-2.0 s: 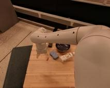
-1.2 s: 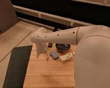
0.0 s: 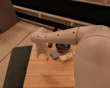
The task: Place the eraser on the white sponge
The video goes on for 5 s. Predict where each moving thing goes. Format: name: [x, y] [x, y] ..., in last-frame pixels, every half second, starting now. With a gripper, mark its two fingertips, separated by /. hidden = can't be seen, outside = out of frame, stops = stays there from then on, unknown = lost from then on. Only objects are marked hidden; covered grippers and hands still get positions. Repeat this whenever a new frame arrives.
robot's right gripper: [38, 58]/[49, 56] [38, 56]/[48, 55] [42, 48]/[51, 47] [46, 43]/[54, 41] [47, 42]/[55, 39] [51, 40]/[59, 37] [49, 39]/[57, 35] [50, 41]/[57, 37] [49, 44]/[55, 40] [48, 44]/[54, 42] [48, 45]/[54, 43]

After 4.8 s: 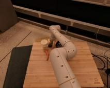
black eraser: [51, 44] [51, 43] [52, 43] [53, 40] [54, 38] [52, 38] [51, 36] [50, 37] [55, 47] [58, 54] [54, 52]
robot's right gripper: [48, 45]/[54, 43] [50, 45]/[52, 44] [52, 43]/[53, 43] [54, 39]/[54, 39] [53, 39]/[54, 39] [52, 39]/[52, 38] [51, 37]/[51, 36] [50, 38]/[50, 38] [56, 50]/[57, 50] [58, 56]/[59, 55] [52, 51]/[53, 51]

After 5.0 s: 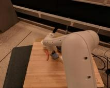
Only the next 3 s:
black eraser: [54, 52] [53, 52] [52, 52] [53, 52] [55, 53] stops
robot's right gripper: [52, 51]/[53, 51] [51, 52]/[51, 52] [52, 52]/[52, 52] [53, 52]/[54, 52] [54, 54]/[56, 53] [50, 56]/[58, 52] [49, 57]/[58, 52]

